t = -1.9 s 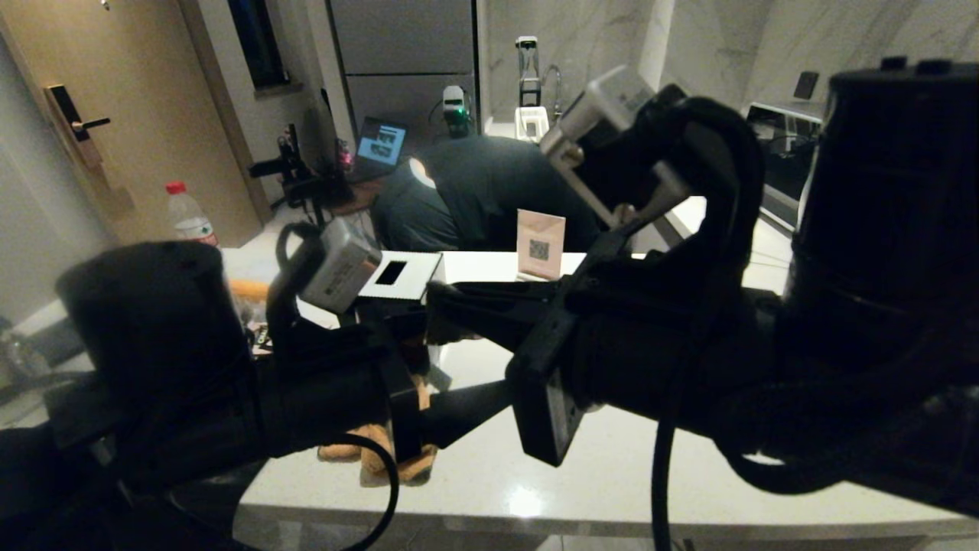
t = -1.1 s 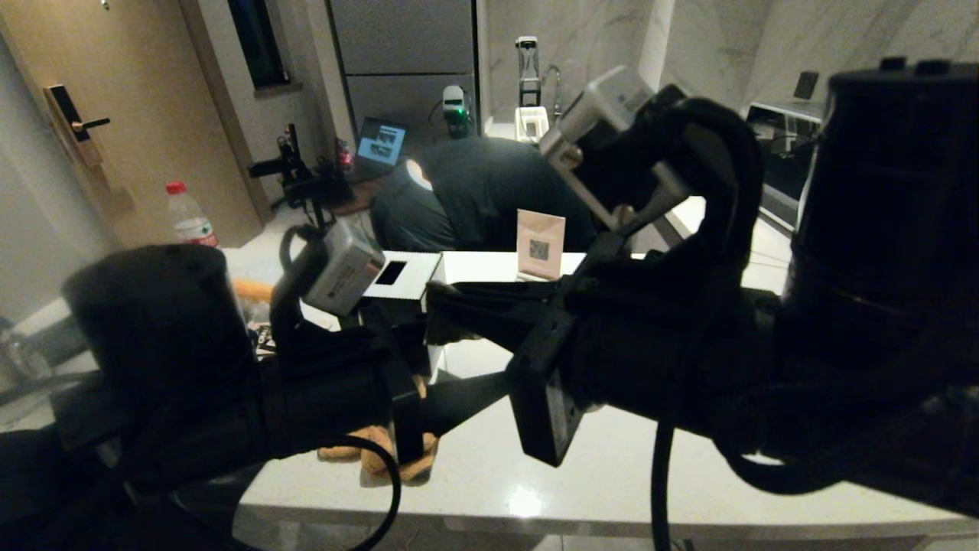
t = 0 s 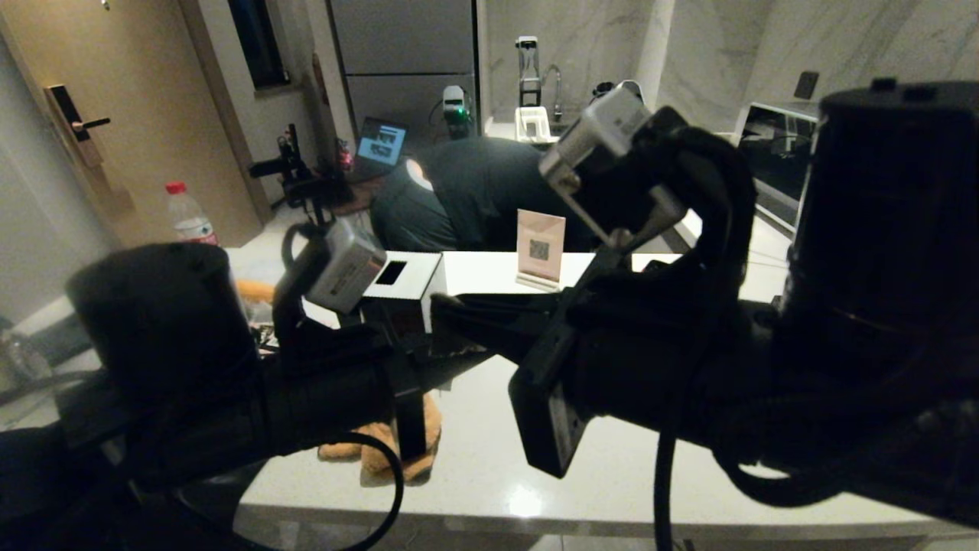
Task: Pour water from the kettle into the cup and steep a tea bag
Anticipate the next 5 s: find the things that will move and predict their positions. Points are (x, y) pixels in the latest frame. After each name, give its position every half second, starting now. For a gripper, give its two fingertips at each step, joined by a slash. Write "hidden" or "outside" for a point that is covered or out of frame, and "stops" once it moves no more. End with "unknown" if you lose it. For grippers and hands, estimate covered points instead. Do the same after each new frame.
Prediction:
tea bag: (448, 329) (485, 366) (495, 379) (499, 386) (495, 401) (487, 418) (476, 462) (465, 500) (472, 458) (460, 446) (428, 499)
robot's left gripper: (499, 338)/(500, 339) (497, 337)/(498, 338) (497, 336)/(498, 338) (497, 341)/(499, 343) (498, 343)/(499, 344) (498, 343)/(499, 345) (496, 342)/(498, 343) (493, 344)/(495, 346) (487, 350)/(489, 352) (487, 350)/(488, 352) (479, 352)/(481, 354)
robot's right gripper: (450, 304)/(453, 301) (487, 344)/(490, 341) (498, 360)/(501, 356) (500, 366)/(502, 363) (500, 370)/(503, 367) (482, 400)/(526, 347) (473, 423)/(545, 334) (487, 344)/(584, 270) (614, 235)/(708, 211) (814, 194)/(823, 194) outside

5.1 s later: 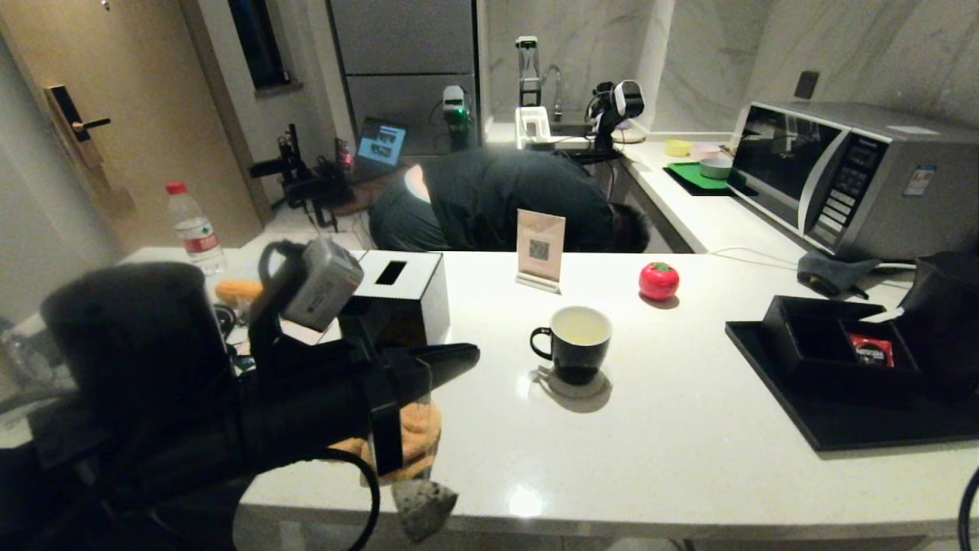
tea bag: (424, 507) (429, 493) (420, 467) (407, 438) (403, 410) (448, 390) (440, 379) (441, 369) (489, 341) (548, 311) (545, 316)
robot's left gripper: (477, 351)/(478, 352) (469, 349)/(471, 350) (454, 340)/(456, 341) (449, 343)/(450, 344) (455, 321)/(457, 322) (476, 283)/(478, 284) (481, 294)/(483, 295) (486, 292)/(488, 293) (508, 241)/(510, 242) (550, 220)/(552, 221) (559, 239)/(560, 239)

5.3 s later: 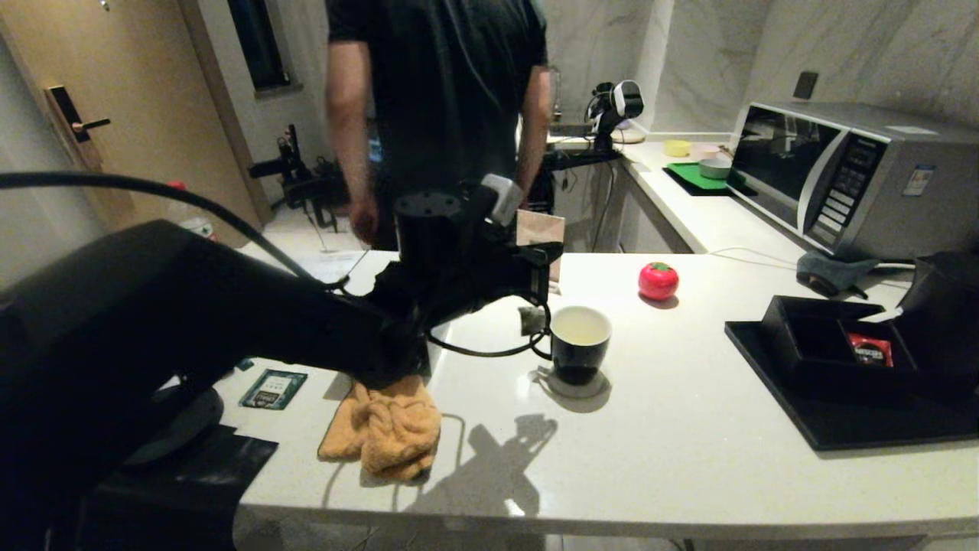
tea bag: (532, 321) (570, 327) (575, 330) (579, 335) (582, 343) (586, 339) (589, 325) (585, 323) (583, 337) (582, 345) (581, 332)
robot's left gripper: (559, 246)/(561, 247) (571, 243)/(572, 244) (582, 251)/(583, 251) (595, 277)/(596, 277) (614, 298)/(615, 299) (613, 290)/(615, 291) (605, 250)/(607, 251) (603, 251)/(605, 251) (605, 272)/(606, 273) (602, 287)/(603, 287) (601, 270)/(602, 270)

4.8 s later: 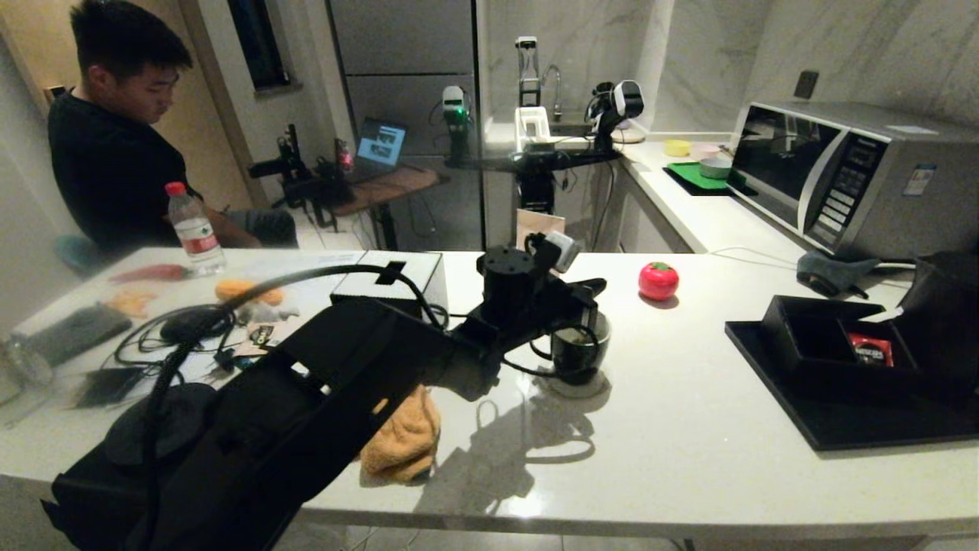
tea bag: (581, 341) (581, 319) (583, 300) (582, 313) (581, 326) (580, 338) (580, 335) (581, 315) (589, 312) (589, 304) (561, 266)
robot's left gripper: (601, 280)/(602, 280) (595, 244)/(596, 245) (594, 221)/(595, 222) (595, 235)/(597, 235) (595, 253)/(596, 254) (595, 271)/(596, 272) (597, 270)/(598, 270) (600, 239)/(601, 240) (607, 234)/(608, 234) (608, 228)/(610, 229) (587, 186)/(588, 186)

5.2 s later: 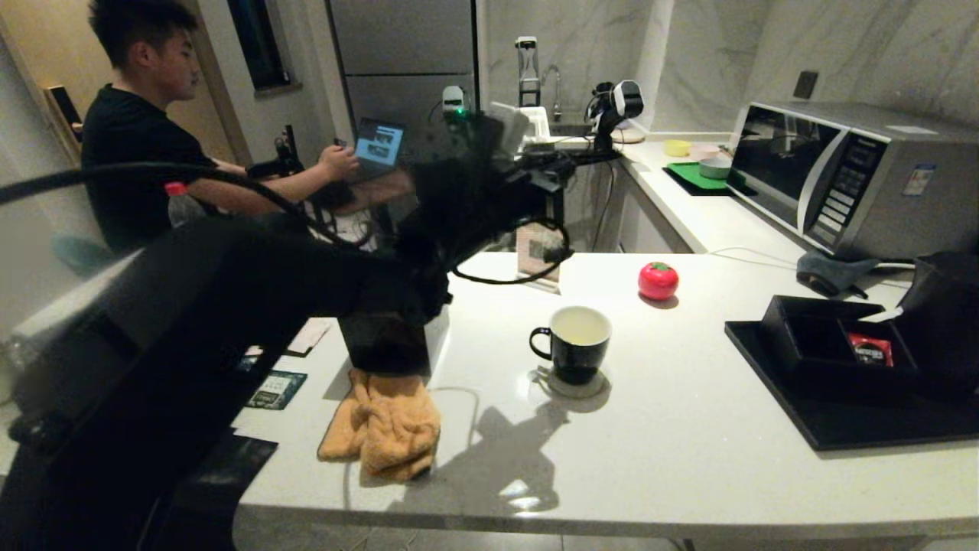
tea bag: (549, 249) (449, 181) (373, 158) (362, 206) (352, 255) (358, 270) (352, 249) (388, 264) (389, 272) stops
robot's left gripper: (567, 163)/(569, 163) (469, 99)/(471, 99) (392, 82)/(394, 82) (370, 164)/(372, 164) (346, 192)/(348, 192) (352, 201)/(353, 202) (364, 182)/(365, 183) (382, 201)/(383, 201) (387, 210)/(388, 211) stops

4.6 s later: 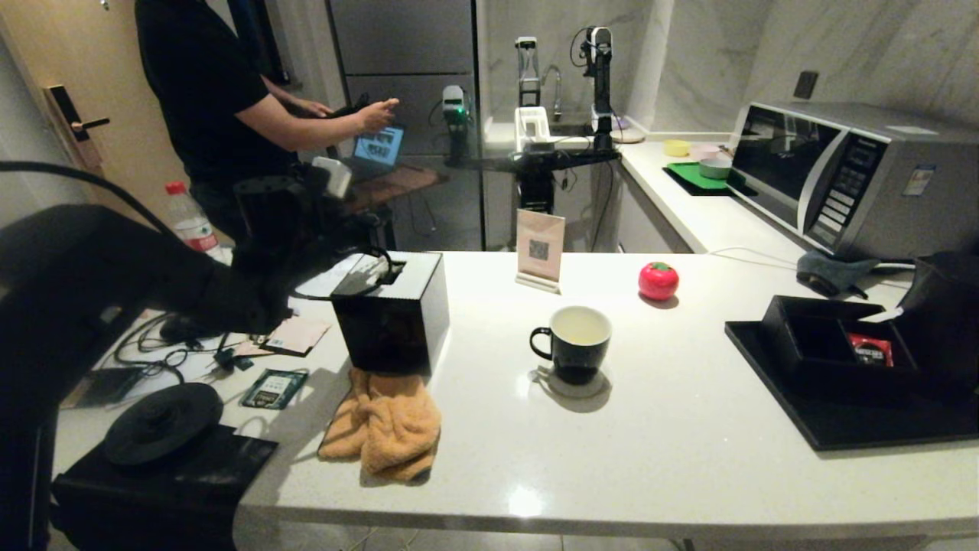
robot's left gripper: (386, 211)/(388, 212) (381, 216)/(394, 218) (368, 213)/(406, 220) (358, 216)/(405, 228) (353, 218)/(403, 234) (352, 204)/(405, 221) (353, 202)/(407, 210) (346, 212)/(401, 223) (337, 211)/(391, 218) (329, 220)/(380, 239) (329, 214)/(376, 243)

